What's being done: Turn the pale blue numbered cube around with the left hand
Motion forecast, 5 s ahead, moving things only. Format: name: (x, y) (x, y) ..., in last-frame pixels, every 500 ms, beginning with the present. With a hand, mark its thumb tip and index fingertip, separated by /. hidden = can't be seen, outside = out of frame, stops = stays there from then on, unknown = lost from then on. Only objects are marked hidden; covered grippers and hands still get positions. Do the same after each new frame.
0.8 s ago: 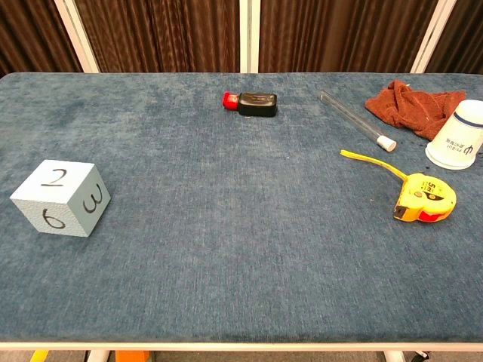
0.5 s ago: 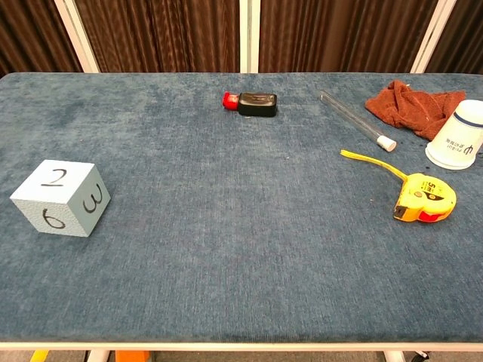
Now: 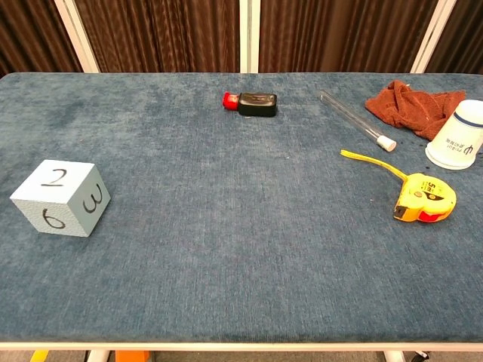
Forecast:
pale blue numbered cube: (63, 198) (63, 198) (63, 198) (66, 194) (71, 195) (76, 194) (80, 189) (77, 186) (74, 195) (75, 198) (80, 195)
left robot hand: outside (0, 230)/(18, 219) (0, 240)/(26, 231) (0, 226)/(49, 219) (19, 217)/(79, 207) (43, 211)/(99, 202) (59, 195)/(111, 192) (57, 185)/(109, 183) (43, 200)/(93, 203) (41, 198)/(88, 205) (51, 191)/(98, 197)

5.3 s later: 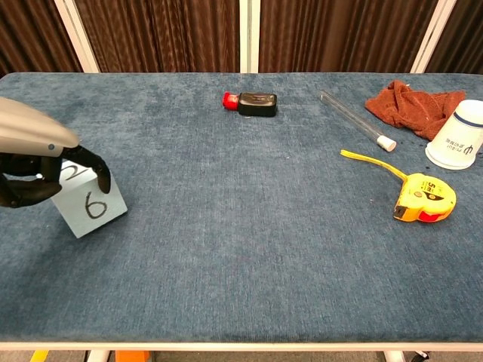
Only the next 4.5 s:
pale blue numbered cube: (84, 193) (91, 192) (91, 188) (73, 181) (64, 180) (58, 179) (47, 175) stops
left robot hand: (59, 187)/(106, 192) (75, 176)/(121, 180) (84, 167)/(125, 172) (70, 157)/(107, 163) (54, 151)/(92, 157) (32, 146)/(70, 151) (4, 141)/(42, 144) (0, 128)/(31, 129) (0, 113)/(35, 108) outside

